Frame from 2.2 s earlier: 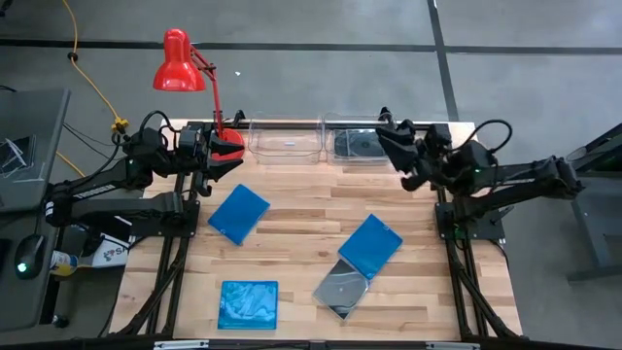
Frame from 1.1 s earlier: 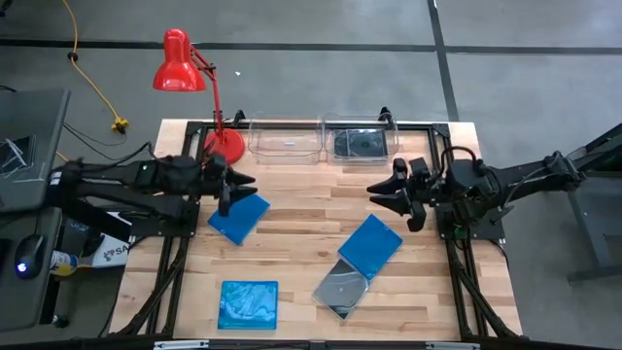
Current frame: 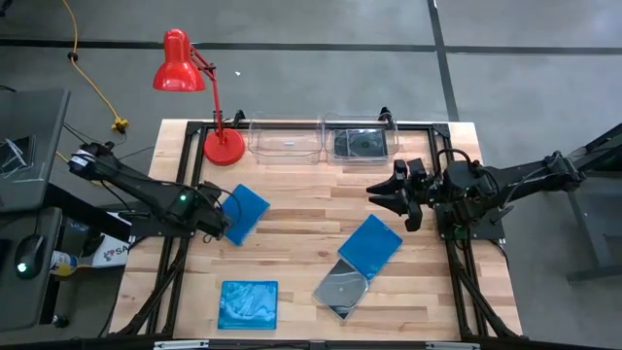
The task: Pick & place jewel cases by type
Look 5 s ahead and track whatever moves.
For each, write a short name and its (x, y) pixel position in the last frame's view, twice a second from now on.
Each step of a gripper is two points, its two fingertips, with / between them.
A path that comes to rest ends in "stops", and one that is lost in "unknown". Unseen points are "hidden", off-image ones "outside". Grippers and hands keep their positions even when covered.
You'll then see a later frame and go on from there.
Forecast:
closed blue jewel case: (239, 214) (239, 214) (244, 214) (263, 216) (280, 220) (280, 220) (283, 221) (297, 230) (310, 241) stops
robot's left gripper: (206, 205)/(216, 211) (213, 211)/(223, 217) (224, 216)/(233, 222) (256, 219)/(263, 226) (283, 225)/(287, 235) (272, 213)/(279, 221) (267, 204)/(274, 212) (291, 217)/(295, 226) (308, 224)/(309, 234) (323, 211)/(326, 219) (292, 203)/(297, 212)
robot's right gripper: (368, 199)/(366, 191) (368, 199)/(366, 192) (369, 206)/(368, 198) (370, 210)/(368, 202) (364, 205)/(365, 200) (362, 214)/(362, 210) (362, 213)/(362, 209) (362, 214)/(362, 210) (359, 217)/(361, 213) (350, 226)/(352, 223) (347, 224)/(349, 220)

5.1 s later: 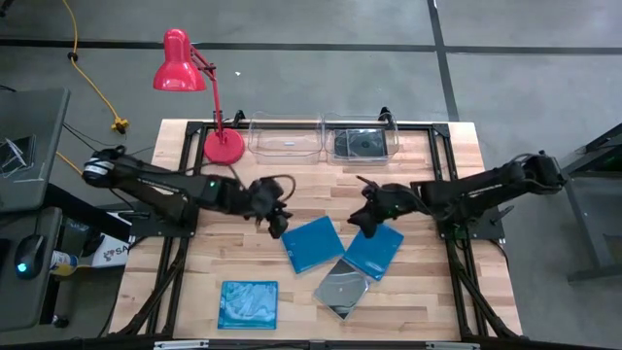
robot's left gripper: (286, 207)/(291, 216) (269, 232)/(277, 238) (273, 248)/(280, 250) (273, 248)/(281, 248) (280, 254)/(288, 255) (281, 253)/(288, 254) stops
robot's right gripper: (347, 221)/(349, 216) (359, 208)/(363, 203) (359, 210)/(363, 205) (345, 220)/(351, 213) (335, 226)/(342, 218) (333, 229)/(341, 221) (330, 235)/(338, 227) (329, 237)/(337, 230) (323, 238)/(331, 231) stops

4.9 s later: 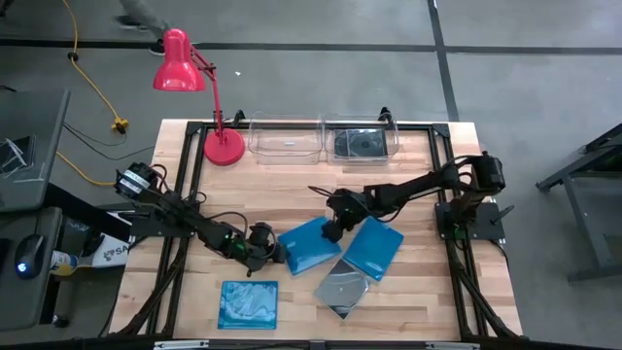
closed blue jewel case: (309, 245) (305, 243) (302, 242) (300, 239) (303, 236) (309, 233) (313, 233) (314, 233) (314, 232) (310, 234) (295, 234)
robot's left gripper: (281, 249)/(289, 250) (280, 249)/(288, 250) (280, 248)/(288, 249) (283, 245)/(291, 246) (288, 240)/(296, 241) (290, 238)/(298, 240) (290, 238)/(298, 240) (290, 238)/(297, 240) (289, 234)/(296, 238) (269, 214)/(277, 218) (255, 190)/(263, 195)
robot's right gripper: (320, 239)/(327, 233) (314, 232)/(320, 226) (310, 233)/(314, 227) (307, 235)/(309, 229) (307, 234)/(309, 228) (306, 236)/(311, 230) (311, 239)/(317, 233) (314, 236)/(318, 232) (315, 234)/(317, 232) (316, 238)/(316, 238) (302, 236)/(302, 236)

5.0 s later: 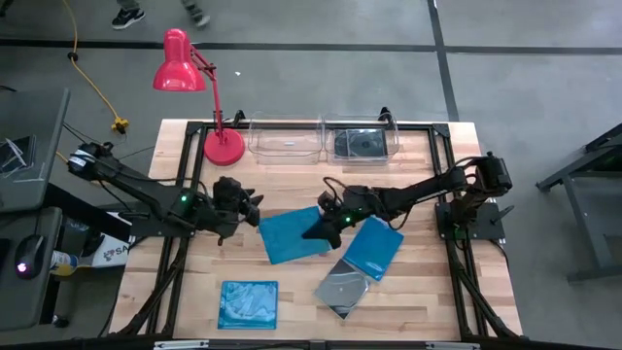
closed blue jewel case: (295, 234) (297, 221) (338, 170) (362, 132) (355, 109) (307, 123) (266, 139) (256, 138) (258, 121) (267, 96) (280, 91)
robot's left gripper: (255, 190)/(263, 195) (246, 187)/(255, 193) (237, 183)/(246, 188) (222, 172)/(231, 178) (207, 159)/(214, 165) (202, 158)/(208, 166) (206, 166)/(211, 174) stops
robot's right gripper: (302, 236)/(302, 236) (308, 222)/(308, 222) (346, 178)/(346, 178) (373, 148)/(373, 148) (368, 121)/(368, 121) (313, 130)/(313, 130) (284, 140)/(284, 140) (272, 137)/(272, 137) (272, 128)/(272, 128) (282, 96)/(282, 96) (283, 97)/(283, 97)

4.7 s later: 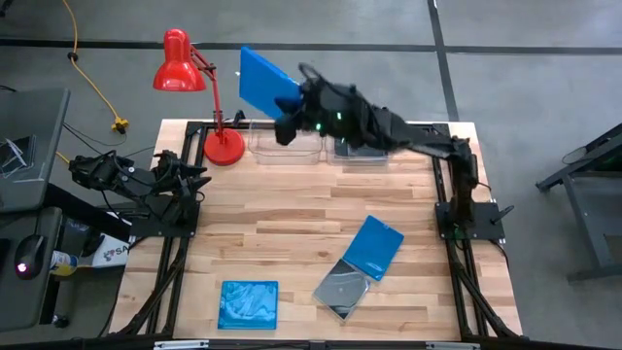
closed blue jewel case: (271, 87) (287, 94) (288, 106) (289, 117) (290, 127) (288, 132) (289, 136) (291, 139) (292, 142) (290, 143) (288, 145)
robot's right gripper: (277, 98)/(277, 98) (291, 99)/(291, 99) (298, 117)/(299, 117) (300, 122)/(300, 122) (291, 127)/(291, 127) (292, 134)/(292, 134) (291, 134)/(293, 135) (288, 135)/(294, 137) (291, 130)/(298, 135) (298, 116)/(305, 121) (311, 90)/(316, 92)

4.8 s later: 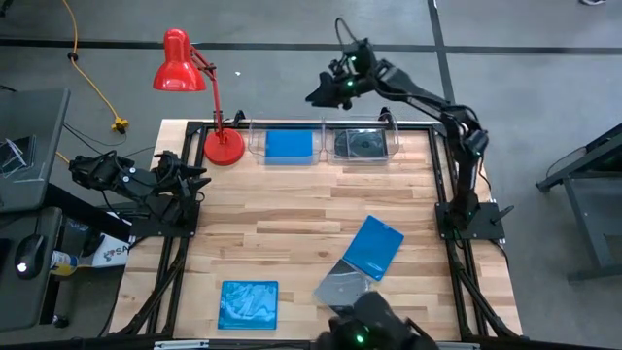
robot's left gripper: (207, 170)/(211, 179) (207, 170)/(211, 179) (208, 171)/(212, 180) (210, 191)/(211, 199) (233, 220)/(233, 225) (239, 254)/(239, 261) (243, 297)/(247, 305) (242, 323)/(242, 335) (215, 313)/(218, 323) (203, 288)/(200, 301) (215, 292)/(206, 299)
robot's right gripper: (306, 99)/(311, 103) (330, 87)/(334, 86) (354, 132)/(362, 127) (337, 175)/(345, 168) (340, 200)/(347, 191) (352, 216)/(360, 204) (354, 225)/(361, 212) (352, 229)/(359, 218) (332, 241)/(339, 231) (318, 266)/(325, 255) (318, 271)/(326, 262)

